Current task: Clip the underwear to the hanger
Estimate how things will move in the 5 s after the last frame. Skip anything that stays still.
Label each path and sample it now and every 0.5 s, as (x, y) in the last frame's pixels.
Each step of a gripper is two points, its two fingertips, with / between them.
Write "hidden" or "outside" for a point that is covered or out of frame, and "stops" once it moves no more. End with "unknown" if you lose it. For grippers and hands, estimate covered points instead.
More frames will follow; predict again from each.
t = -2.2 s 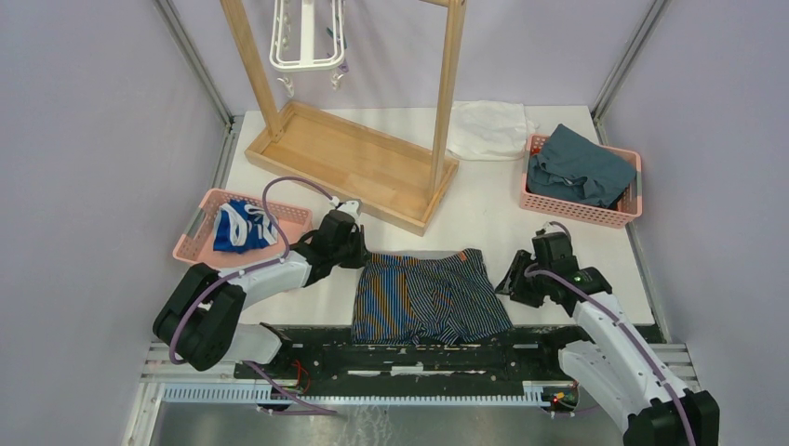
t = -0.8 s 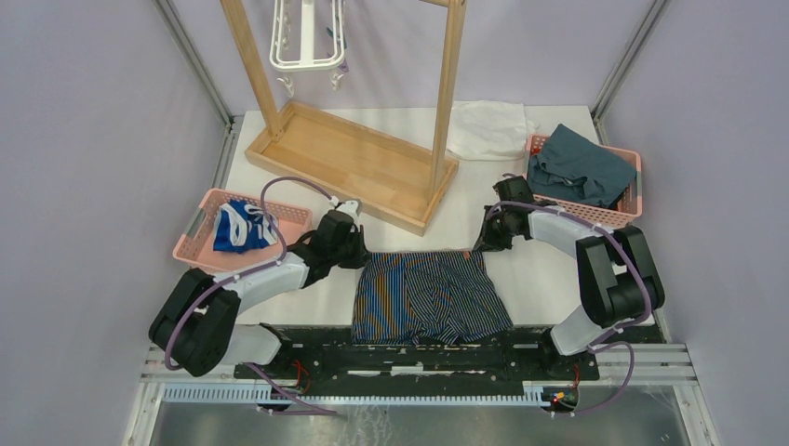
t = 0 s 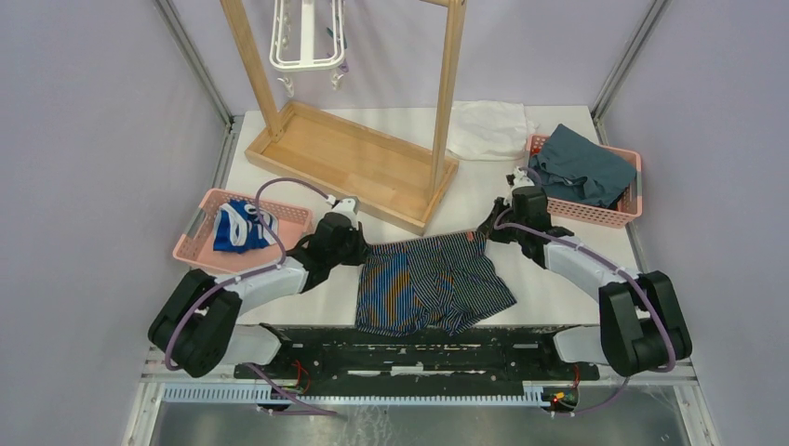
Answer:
robot's left gripper: (369, 249)/(369, 249) (369, 241)/(376, 242) (371, 247)/(387, 249) (385, 295)/(398, 298) (376, 305)/(389, 306) (367, 282)/(387, 284) (347, 241)/(372, 240) (327, 199)/(356, 199) (303, 121)/(341, 120) (270, 0)/outside outside
robot's right gripper: (482, 227)/(482, 227) (482, 222)/(492, 225) (478, 229)/(493, 233) (471, 274)/(485, 278) (480, 288)/(496, 294) (490, 243)/(512, 247) (442, 189)/(464, 190) (430, 155)/(452, 159) (450, 144)/(472, 149) (473, 157)/(496, 154) (467, 192)/(490, 189)

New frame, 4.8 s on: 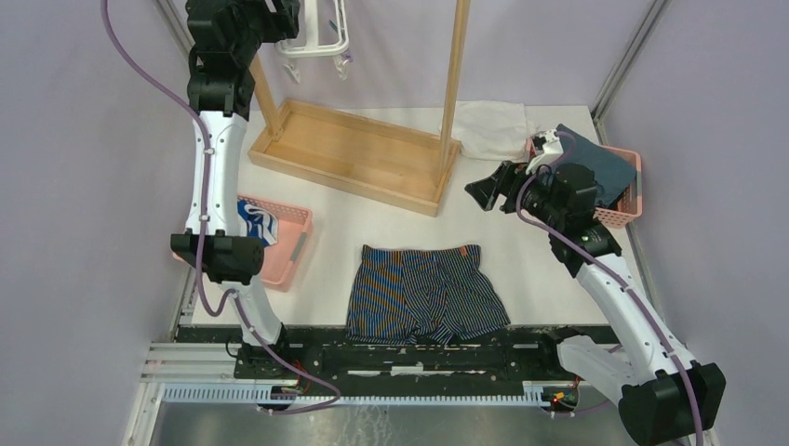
white plastic clip hanger: (312, 9) (312, 9) (316, 9) (314, 9) (316, 6) (314, 7) (309, 8) (302, 16) (283, 68) (296, 151) (329, 213)
robot's left gripper: (268, 2)/(299, 2) outside outside outside outside outside outside outside (260, 25)/(260, 25) (278, 114)/(278, 114) (334, 175)/(334, 175)
robot's right gripper: (468, 185)/(491, 183) (466, 200)/(487, 198) (464, 210)/(484, 208) (464, 210)/(484, 209) (464, 213)/(484, 211) (463, 214)/(483, 213) (462, 215)/(482, 213) (462, 216)/(482, 214) (463, 219)/(483, 217) (486, 210)/(511, 207) (494, 221)/(522, 207)

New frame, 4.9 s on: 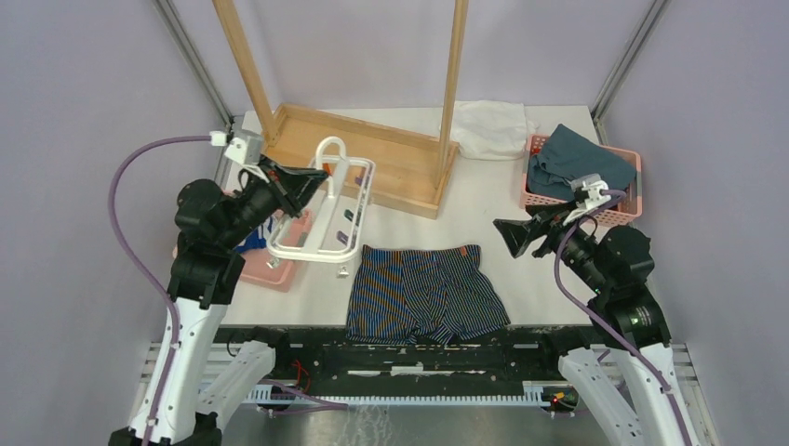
white plastic clip hanger: (324, 208) (372, 250) (403, 265) (412, 262) (409, 267) (409, 271) (410, 269) (414, 260) (429, 237) (445, 217) (452, 208)
robot's left gripper: (326, 171)/(326, 171) (391, 220)/(391, 220) (421, 229)/(421, 229) (429, 228)/(429, 228) (431, 237)/(431, 237) (433, 242)/(433, 242) (433, 241)/(433, 241) (430, 234)/(431, 237) (408, 188)/(427, 214) (347, 194)/(375, 219) (344, 236)/(366, 264)
robot's right gripper: (496, 218)/(524, 206) (478, 238)/(495, 213) (470, 227)/(485, 204) (469, 228)/(483, 202) (460, 219)/(469, 193) (454, 224)/(459, 198) (443, 231)/(445, 216) (443, 224)/(443, 224) (455, 207)/(455, 207) (474, 185)/(474, 185) (483, 178)/(483, 178)

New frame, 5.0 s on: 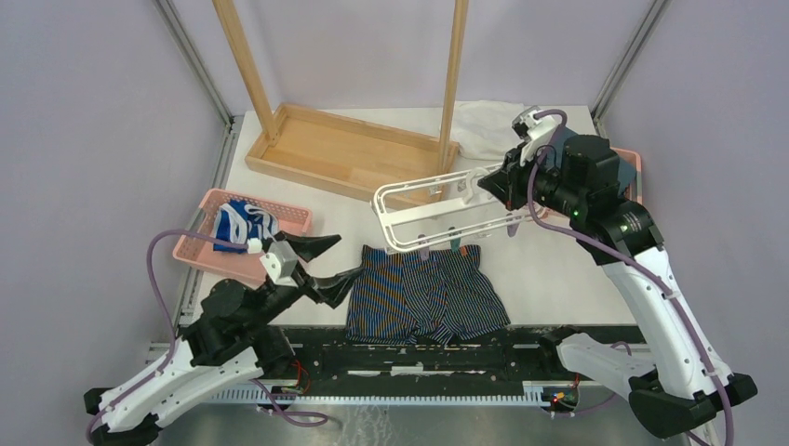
robot's left gripper: (344, 237)/(366, 265) (372, 252)/(386, 287) (390, 255)/(400, 292) (398, 262)/(403, 301) (405, 265)/(409, 301) (407, 267)/(411, 301) (410, 267)/(413, 300) (411, 269)/(414, 300) (411, 270)/(413, 300) (412, 275)/(413, 293) (411, 275)/(412, 283)

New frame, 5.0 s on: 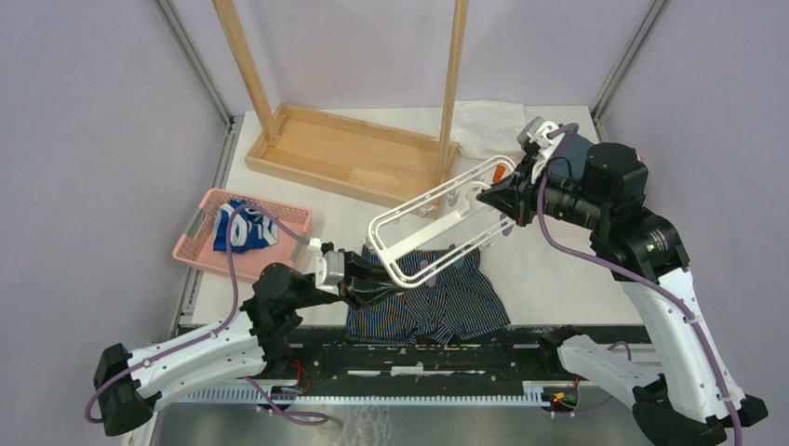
white plastic clip hanger: (446, 222) (449, 214) (445, 213) (440, 210) (438, 208) (436, 207) (435, 205) (435, 204) stops
robot's left gripper: (411, 275)/(412, 283) (410, 256)/(413, 261) (389, 243)/(393, 246) (384, 237)/(388, 239) (382, 234)/(386, 235) (381, 231)/(385, 233) (372, 226)/(377, 226) stops
robot's right gripper: (481, 190)/(481, 190) (477, 180)/(477, 180) (458, 178)/(458, 178) (448, 176)/(448, 176) (438, 167)/(455, 161) (451, 215)/(470, 208) (406, 266)/(419, 249) (390, 271)/(398, 249) (390, 264)/(398, 241) (394, 259)/(399, 248) (404, 246)/(404, 246)

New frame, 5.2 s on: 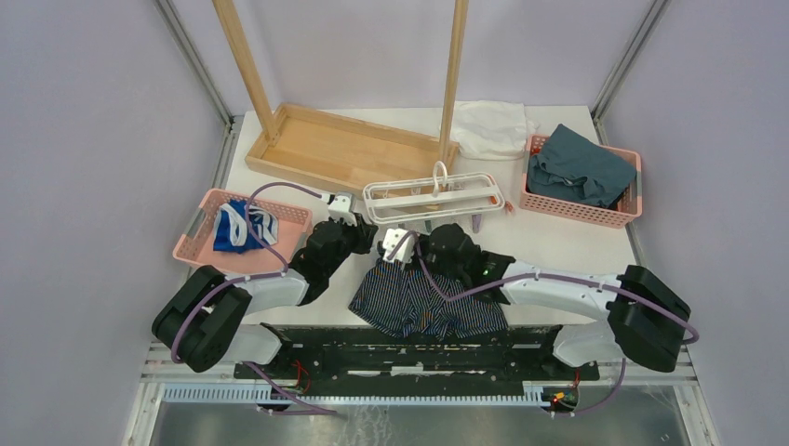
robot's left gripper: (370, 224)/(375, 225) (370, 224)/(375, 225) (370, 224)/(375, 225) (370, 225)/(375, 225) (367, 231)/(387, 235) (366, 249)/(386, 251) (365, 280)/(382, 282) (374, 278)/(376, 278) (373, 274)/(373, 274) stops
robot's right gripper: (402, 243)/(402, 243) (404, 317)/(405, 291) (412, 294)/(420, 266) (423, 265)/(439, 245) (442, 259)/(465, 244) (468, 257)/(494, 249) (466, 255)/(492, 250) (463, 250)/(478, 247) (476, 246)/(476, 246) (470, 251)/(489, 249) (462, 252)/(478, 250)

